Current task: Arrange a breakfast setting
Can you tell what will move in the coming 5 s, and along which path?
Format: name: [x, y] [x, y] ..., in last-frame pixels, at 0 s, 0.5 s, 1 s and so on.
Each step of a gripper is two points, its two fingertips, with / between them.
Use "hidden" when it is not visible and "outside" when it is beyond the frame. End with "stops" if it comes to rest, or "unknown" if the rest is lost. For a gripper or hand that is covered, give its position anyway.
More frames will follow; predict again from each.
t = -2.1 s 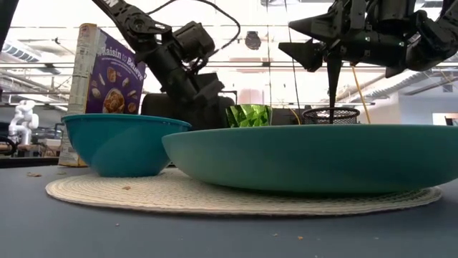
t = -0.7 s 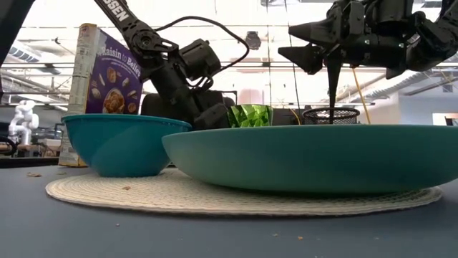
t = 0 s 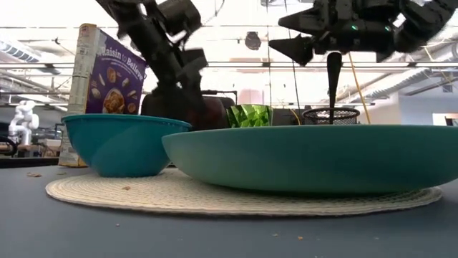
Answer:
dark red fruit: [208, 115] [207, 54] [208, 45] [210, 36] [213, 31] [213, 30] [213, 30] [214, 32] [211, 20] [201, 70] [194, 110]
robot's left gripper: [197, 118]/[207, 115] [197, 67]/[205, 57] [198, 52]/[206, 41] [200, 50]/[208, 38] [205, 43]/[212, 31] [205, 43]/[212, 31] [205, 43]/[213, 30] [183, 47]/[190, 31] [139, 27]/[136, 8] stops
robot's right gripper: [281, 20]/[273, 42] [253, 4]/[246, 25] [229, 23]/[221, 44] [228, 17]/[218, 36] [228, 15]/[217, 32] [226, 19]/[219, 30] [226, 19]/[219, 30] [227, 19]/[221, 33] [217, 9]/[216, 21] [190, 62]/[192, 71] [198, 104]/[200, 110]

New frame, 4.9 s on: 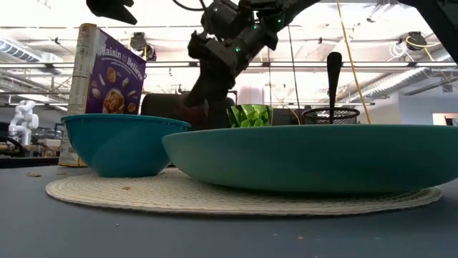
robot's right gripper: [196, 100]/[198, 107] [204, 118]/[204, 123] [204, 118]/[201, 122] [195, 95]/[193, 99] [200, 132]/[196, 133] [203, 138]/[198, 139] [200, 137]/[195, 138] [200, 137]/[195, 138] [200, 137]/[195, 138] [196, 135]/[192, 135] [192, 132]/[188, 133]

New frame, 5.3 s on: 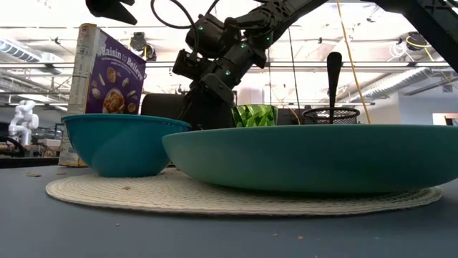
metal spoon: [332, 109] [332, 109] [332, 109] [332, 109] [332, 109] [332, 109] [332, 109] [332, 109] [334, 108] [333, 102] [331, 89]
robot's left gripper: [138, 24]/[135, 5] [138, 24]/[135, 5] [138, 24]/[135, 5] [139, 23]/[135, 4] [140, 22]/[137, 1] [143, 17]/outside stops
robot's right gripper: [189, 130]/[185, 130] [185, 127]/[181, 127] [178, 114]/[176, 115] [211, 30]/[207, 43] outside [357, 18]/[340, 40] [343, 66]/[326, 75] [336, 80]/[324, 85] [329, 83]/[325, 85] [324, 82]/[323, 82] [322, 64]/[321, 65]

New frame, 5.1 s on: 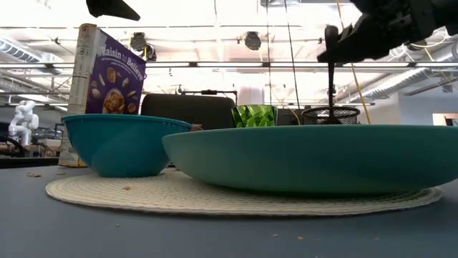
metal spoon: [331, 86] [320, 54] [308, 24] [301, 24] [293, 24] [288, 23] [288, 22] [286, 20] [286, 18] [284, 15] [276, 6]
robot's left gripper: [142, 19]/outside [141, 19]/outside [163, 4]/outside outside [260, 36]/outside [273, 49]/[280, 14] [274, 42]/[278, 16] [275, 35]/[277, 24] [275, 29]/[276, 26] [276, 29]/[277, 26] [259, 16]/[260, 13]
robot's right gripper: [322, 57]/[322, 58] [324, 26]/[324, 26] outside outside [302, 16]/[301, 15] [305, 9]/[305, 7] [308, 4]/[308, 3] [305, 4]/[305, 3] [306, 6]/[305, 3] [307, 12]/outside [307, 9]/outside

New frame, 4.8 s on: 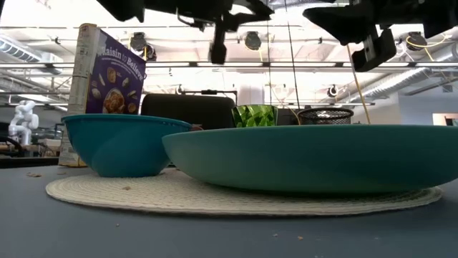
metal spoon: [276, 6] hidden [100, 13] [72, 46] [58, 81] [36, 129] [31, 146] [26, 162] [30, 167] [36, 170] [42, 172]
robot's left gripper: [274, 17]/[275, 14] outside [108, 25]/[110, 23] [78, 62]/[79, 61] [72, 98]/[73, 97] [81, 152]/[82, 150] [82, 164]/[84, 162] [82, 164]/[84, 163] [74, 171]/[83, 164] [71, 172]/[82, 164] [61, 175]/[73, 166]
robot's right gripper: [307, 11]/outside [306, 6]/outside [306, 4]/outside outside outside outside [298, 4]/outside stops

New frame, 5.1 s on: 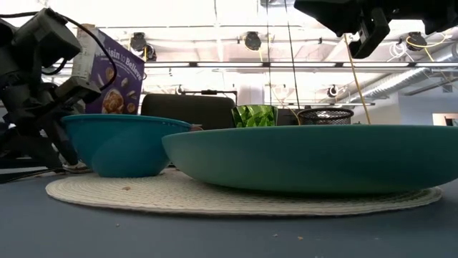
robot's left gripper: [60, 174]/[73, 166] [55, 173]/[68, 164] [57, 147]/[69, 135] [74, 87]/[80, 71] [129, 29]/[124, 15] [132, 43]/[129, 36] [114, 45]/[110, 38] [110, 41]/[105, 34] [115, 50]/[111, 44] [115, 62]/[111, 56] [115, 63]/[111, 58]
robot's right gripper: [298, 4]/outside [298, 4]/outside [297, 5]/outside outside outside outside [350, 2]/[350, 2] outside outside outside [354, 7]/[354, 7]

